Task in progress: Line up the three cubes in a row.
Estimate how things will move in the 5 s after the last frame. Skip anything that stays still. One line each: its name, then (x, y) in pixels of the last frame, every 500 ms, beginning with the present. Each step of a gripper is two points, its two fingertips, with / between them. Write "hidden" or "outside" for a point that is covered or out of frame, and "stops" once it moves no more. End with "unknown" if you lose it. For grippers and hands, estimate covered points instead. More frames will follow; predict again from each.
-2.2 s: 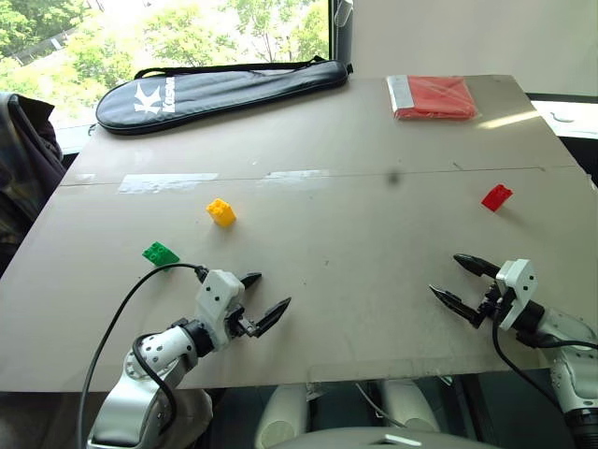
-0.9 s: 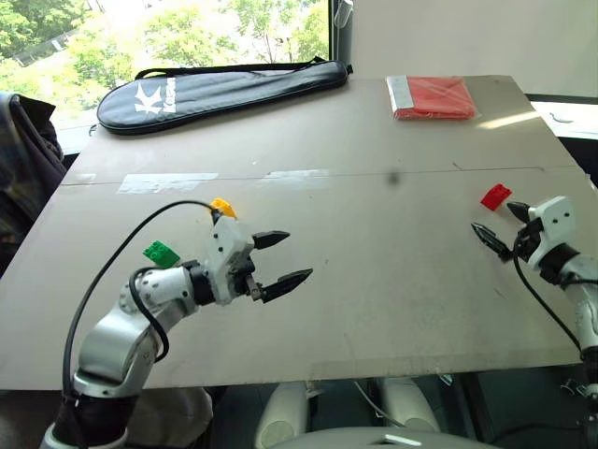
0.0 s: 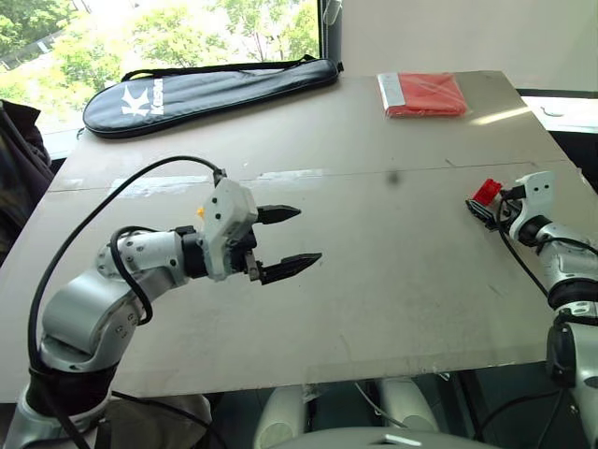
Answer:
red toy block: (488, 193) (477, 193) (475, 193) (472, 192) (432, 238) (407, 249) (402, 249) (404, 250) (402, 248) stops
left gripper: (301, 211)/(322, 254) (295, 215)/(317, 257) (292, 212)/(314, 254) (294, 211)/(315, 254) (301, 228)/(317, 272) (304, 240)/(318, 287) (307, 241)/(320, 290) (306, 242)/(320, 290) (306, 243)/(320, 291) (307, 241)/(320, 290) (299, 240)/(316, 286)
right gripper: (500, 187)/(465, 199) (485, 188)/(448, 199) (487, 187)/(450, 193) (484, 188)/(458, 190) (437, 232)/(421, 246) (408, 240)/(399, 261) (399, 237)/(396, 265) (400, 233)/(400, 267) (401, 228)/(403, 264) (401, 224)/(402, 260) (405, 223)/(404, 259)

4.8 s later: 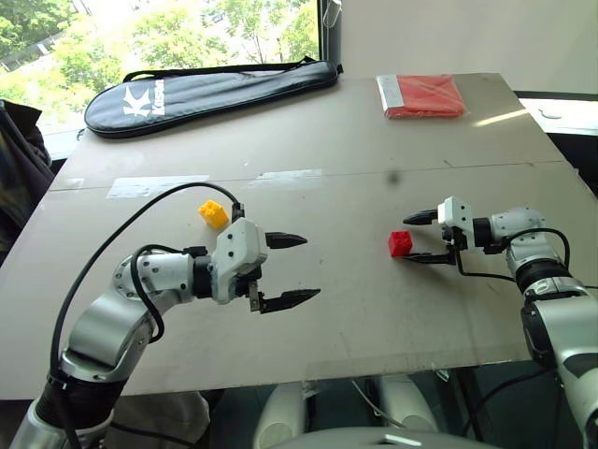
green toy block: hidden (153, 258) (161, 254) (161, 254) (161, 254) hidden hidden (166, 250) (168, 250) (206, 250) (296, 249)
left gripper: (307, 240)/(320, 290) (287, 240)/(309, 281) (205, 262)/(248, 274) (156, 264)/(204, 263) (134, 263)/(182, 252) (140, 253)/(185, 237) (137, 253)/(182, 237) (152, 245)/(200, 243) (150, 245)/(190, 244) (197, 244)/(220, 248) (295, 241)/(307, 256)
right gripper: (402, 221)/(401, 256) (409, 225)/(409, 262) (389, 211)/(383, 254) (408, 215)/(403, 258) (441, 214)/(435, 256) (439, 212)/(435, 256) (439, 214)/(435, 259) (439, 216)/(436, 261) (442, 217)/(438, 261) (446, 221)/(442, 266) (453, 231)/(448, 275)

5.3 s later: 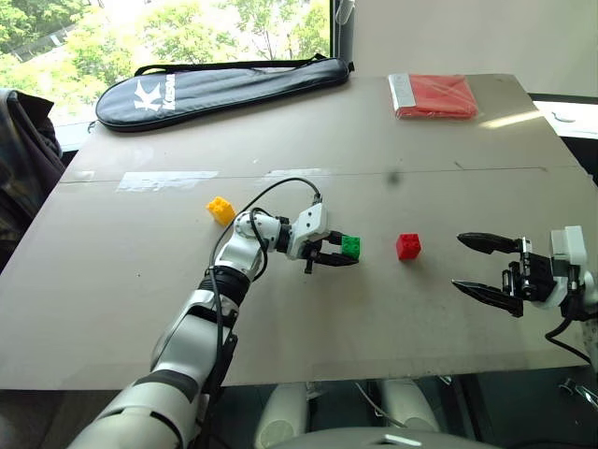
yellow toy block: (221, 210) (221, 210) (221, 210) (221, 210) (221, 210) (221, 210) (221, 210) (223, 210) (256, 231) (294, 249) (307, 251)
left gripper: (353, 239)/(359, 261) (355, 237)/(360, 258) (357, 236)/(361, 266) (352, 229)/(355, 265) (286, 209)/(307, 234) (196, 194)/(239, 199) (193, 207)/(234, 211) (211, 204)/(240, 213) (254, 223)/(270, 237) (297, 239)/(305, 260) (311, 241)/(317, 264)
right gripper: (457, 237)/(451, 281) (461, 237)/(455, 281) (462, 239)/(455, 282) (461, 237)/(454, 280) (457, 227)/(451, 270) (452, 216)/(446, 258) (452, 217)/(446, 260) (453, 219)/(446, 261) (454, 222)/(447, 264) (454, 226)/(447, 269) (454, 229)/(446, 273)

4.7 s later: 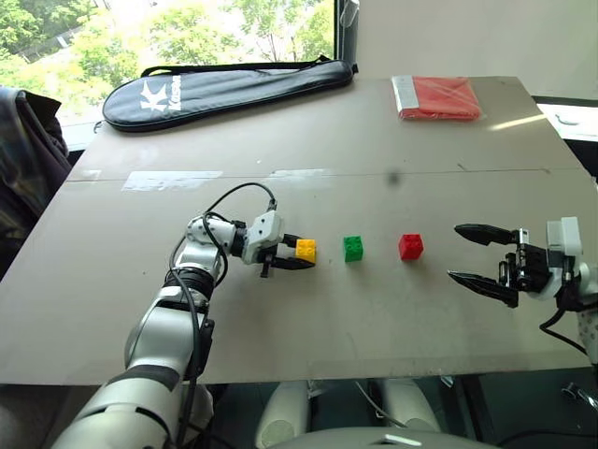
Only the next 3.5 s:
left gripper: (309, 241)/(315, 265) (312, 240)/(319, 264) (311, 238)/(316, 266) (310, 234)/(313, 270) (310, 232)/(312, 268) (308, 230)/(312, 265) (296, 238)/(299, 275) (271, 269)/(274, 313)
right gripper: (454, 228)/(447, 271) (454, 230)/(446, 274) (454, 228)/(446, 272) (455, 226)/(447, 270) (454, 226)/(447, 271) (454, 228)/(447, 273) (454, 239)/(446, 282) (456, 257)/(449, 297)

